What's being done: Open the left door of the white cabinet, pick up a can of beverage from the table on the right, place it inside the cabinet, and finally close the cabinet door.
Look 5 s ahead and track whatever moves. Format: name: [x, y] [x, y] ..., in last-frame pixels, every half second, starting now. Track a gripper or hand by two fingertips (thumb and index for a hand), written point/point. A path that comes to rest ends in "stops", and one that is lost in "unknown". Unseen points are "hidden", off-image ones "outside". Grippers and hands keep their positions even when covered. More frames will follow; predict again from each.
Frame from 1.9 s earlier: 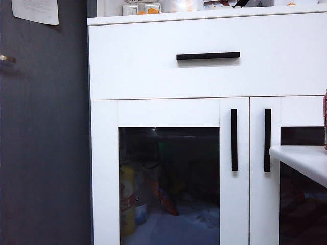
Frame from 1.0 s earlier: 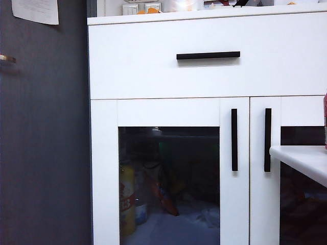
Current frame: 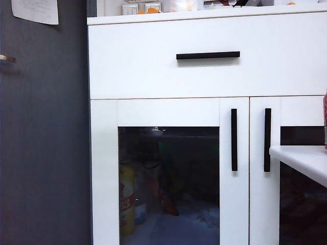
robot's left gripper: outside [175, 45]/[176, 44] [214, 95]/[215, 95] [232, 110]/[240, 109] [215, 125]/[250, 119] [219, 126]/[254, 120] [223, 126]/[251, 121] [222, 119]/[250, 113] [227, 124]/[241, 121] [237, 123]/[240, 122] [230, 122]/[232, 122]

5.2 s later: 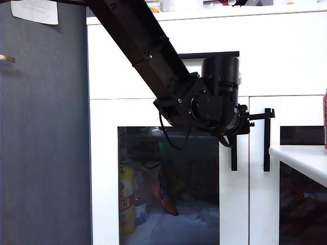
white cabinet door with glass panel: [170, 173] [170, 173] [170, 173] [170, 173] [170, 172] [168, 172] [159, 171] [156, 170] [152, 170] stops
robot's left gripper: [231, 122]/[233, 122] [232, 122]/[234, 122] [232, 124]/[235, 123] [235, 124]/[237, 123] [234, 121]/[237, 121] [220, 128]/[223, 128] [184, 128]/[187, 128] [175, 126]/[179, 126] [166, 127]/[169, 127] stops
robot's right gripper: outside outside outside outside outside outside outside outside [319, 103]/outside outside [321, 40]/[321, 40]

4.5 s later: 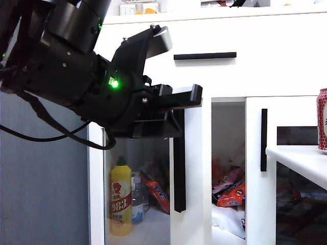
white cabinet door with glass panel: [151, 170] [151, 170] [150, 170] [152, 170] [140, 168] [120, 166] [50, 165] [48, 167] stops
robot's left gripper: [166, 127]/[169, 127] [166, 127]/[169, 127] [166, 126]/[169, 126] [151, 78]/[152, 78] [126, 33]/[126, 33] outside outside outside outside outside outside
robot's right gripper: outside outside [227, 81]/[228, 81] [208, 92]/[208, 93] [186, 92]/[186, 92] [141, 98]/[141, 99] [79, 78]/[79, 78] [111, 32]/[111, 33] outside outside outside

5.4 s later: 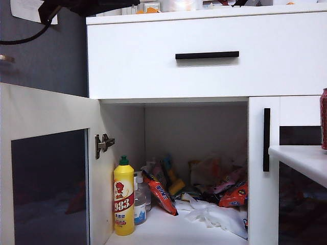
red beverage can: [325, 121] [325, 121] [325, 121] [325, 122] [325, 122] [322, 117] [279, 37] [236, 88] [217, 153] [198, 154] [204, 173]
robot's left gripper: [137, 1]/[137, 1] [137, 4]/[137, 3] [137, 4]/[137, 4] [137, 4]/[137, 4] [137, 4]/[137, 4] [137, 4]/[137, 4] [126, 3]/[126, 3] [77, 4]/[77, 3] [72, 13]/[72, 13] [72, 16]/[72, 16] [71, 21]/[72, 21]
robot's right gripper: outside [320, 100]/outside [305, 105]/outside [306, 108]/outside [311, 110]/outside [308, 106]/outside [260, 18]/[288, 23] [207, 69]/[230, 73] [197, 142]/[219, 142] [179, 137]/[199, 138] [188, 164]/[208, 164]

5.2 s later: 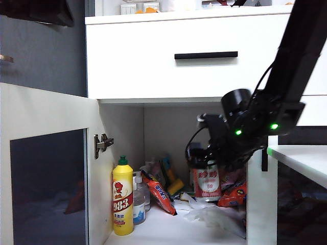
white cabinet door with glass panel: [48, 168] [42, 171] [35, 172] [31, 170] [36, 169] stops
red beverage can: [206, 180] [193, 181] [180, 180] [168, 175] [146, 156] [182, 168] [174, 177] [167, 169] hidden hidden hidden
human hand: outside outside outside outside outside outside outside [133, 126]/[275, 60] [131, 187]/[273, 143] [147, 166]/[271, 123] [156, 152]/[270, 111]
robot's left gripper: [71, 22]/[71, 22] [54, 31]/[54, 31] [46, 43]/[46, 43] [20, 41]/[20, 41] [14, 44]/[15, 44] [9, 52]/[10, 52] [6, 58]/[6, 58] [2, 63]/[3, 63] outside/[0, 67] stops
robot's right gripper: [190, 165]/[209, 165] [174, 169]/[193, 170] [158, 168]/[177, 170] [150, 164]/[168, 167] [125, 141]/[143, 144] [166, 155]/[182, 154] [157, 154]/[172, 152] [151, 159]/[166, 157] [151, 172]/[166, 169] [154, 167]/[169, 164] [156, 164]/[171, 161]

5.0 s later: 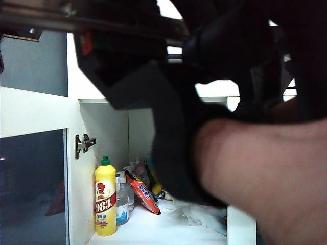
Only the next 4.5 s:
human hand: [156, 152]/[270, 111] [138, 148]/[255, 123] [140, 192]/[269, 156] outside outside outside outside outside outside outside
robot's right gripper: [156, 164]/[171, 161] [153, 157]/[175, 154] [151, 166]/[173, 164] [151, 175]/[171, 176] [150, 158]/[169, 159] [156, 170]/[174, 172] [139, 170]/[160, 181] [135, 171]/[156, 183] [112, 161]/[133, 176] [91, 134]/[112, 154]

